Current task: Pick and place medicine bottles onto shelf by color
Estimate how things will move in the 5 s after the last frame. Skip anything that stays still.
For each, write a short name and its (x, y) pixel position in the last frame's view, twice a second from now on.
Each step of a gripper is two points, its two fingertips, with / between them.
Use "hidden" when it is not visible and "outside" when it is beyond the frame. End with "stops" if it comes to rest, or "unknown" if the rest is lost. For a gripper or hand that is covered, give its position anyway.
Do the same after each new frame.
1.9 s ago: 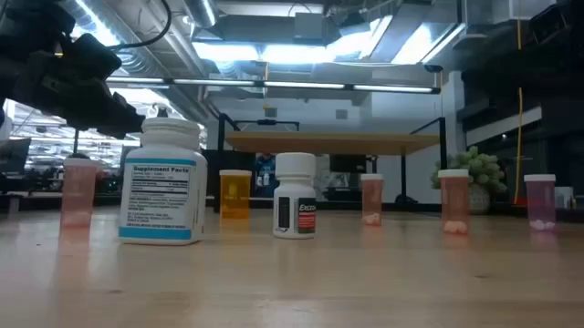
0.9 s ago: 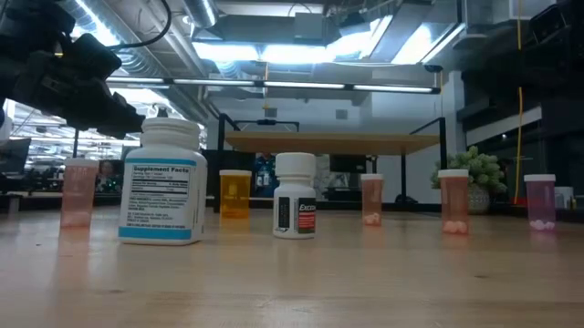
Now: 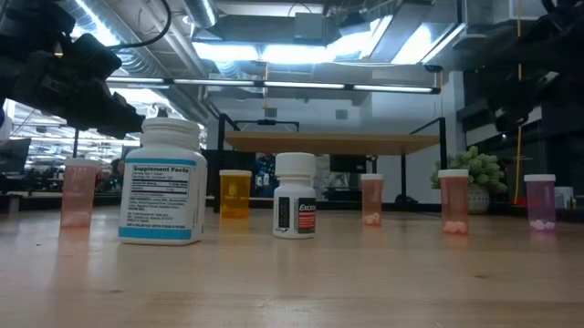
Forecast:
purple pill bottle: (541, 202) (541, 202) (541, 202) (541, 202) (541, 202) (541, 202) (518, 184) (448, 127) (399, 93) (406, 119) (406, 121)
robot's right gripper: (509, 61)/(478, 90) (479, 9)/(454, 43) (518, 82)/(515, 102) (528, 139)/(534, 151) (522, 187)/(531, 187) (530, 202)/(540, 200) (531, 200)/(535, 199) (420, 102)/(423, 105) (394, 98)/(399, 100) (402, 122)/(407, 124) (398, 121)/(404, 123)

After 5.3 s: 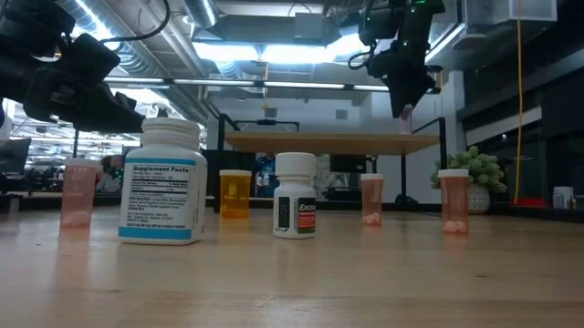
robot's left gripper: (153, 128)/(152, 128) (153, 128)/(152, 128) (153, 128)/(152, 128) (156, 121)/(155, 120) (164, 99)/(163, 98) (163, 98)/(162, 96) (163, 98)/(162, 96) (165, 102)/(162, 95) (166, 109)/(165, 102) stops
robot's right gripper: (393, 118)/(400, 120) (358, 42)/(361, 57) (373, 12)/(367, 36) (375, 46)/(374, 66) (347, 67)/(352, 79) (365, 78)/(373, 91) (369, 128)/(381, 133) (393, 134)/(400, 137) (421, 116)/(426, 118) (365, 137)/(377, 145) (359, 169)/(375, 174)

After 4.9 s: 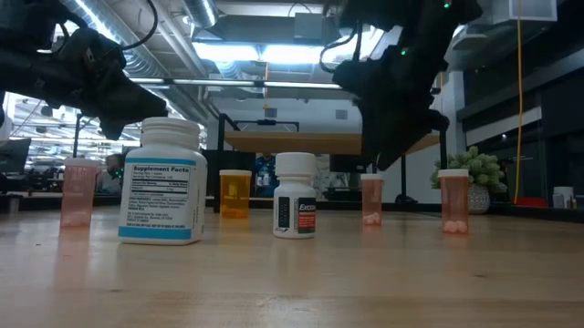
salmon pink pill bottle: (371, 200) (371, 200) (371, 200) (371, 200) (358, 181) (330, 107) (327, 86) (345, 119) stops
robot's right gripper: (363, 167)/(378, 172) (351, 168)/(369, 174) (352, 175)/(371, 181) (357, 192)/(375, 195) (359, 188)/(369, 190) (316, 96)/(323, 101) (329, 82)/(336, 86) (340, 122)/(347, 124) (340, 122)/(348, 124) (339, 122)/(349, 125) (331, 105)/(342, 110)

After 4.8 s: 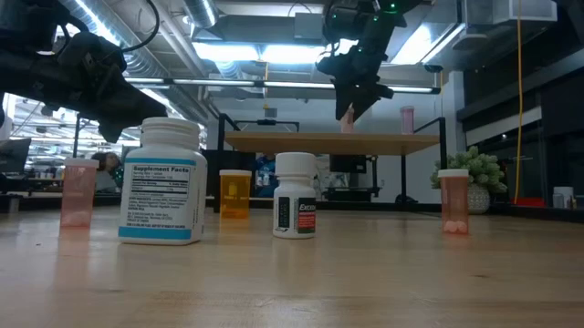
robot's right gripper: (336, 119)/(347, 123) (321, 60)/(331, 68) outside outside outside (450, 105)/(458, 111) (435, 148)/(449, 152) (431, 158)/(449, 161) (433, 177)/(451, 178) (442, 189)/(460, 188) (446, 189)/(458, 188)

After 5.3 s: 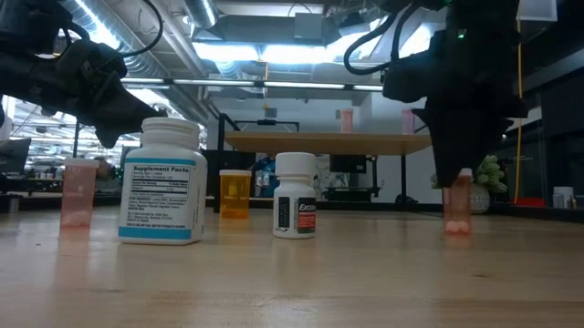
salmon pink pill bottle: (457, 201) (382, 123) (343, 57) (353, 72) (373, 105) (385, 125) stops
robot's right gripper: (446, 188)/(457, 187) (369, 106)/(377, 110) (328, 39)/(335, 45) (359, 77)/(366, 79) (377, 121)/(383, 121) (378, 121)/(384, 121) (379, 121)/(385, 122) (379, 121)/(384, 122) (378, 121)/(385, 122) (376, 121)/(386, 122) (364, 105)/(376, 107)

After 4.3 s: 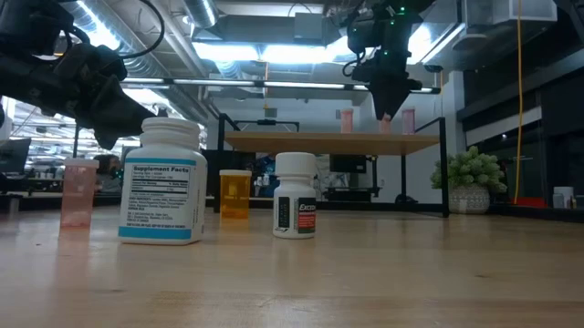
robot's right gripper: (377, 121)/(386, 122) (369, 116)/(380, 117) (354, 70)/(365, 78) (361, 3)/(369, 23) outside outside (524, 23)/(515, 40) outside outside outside outside

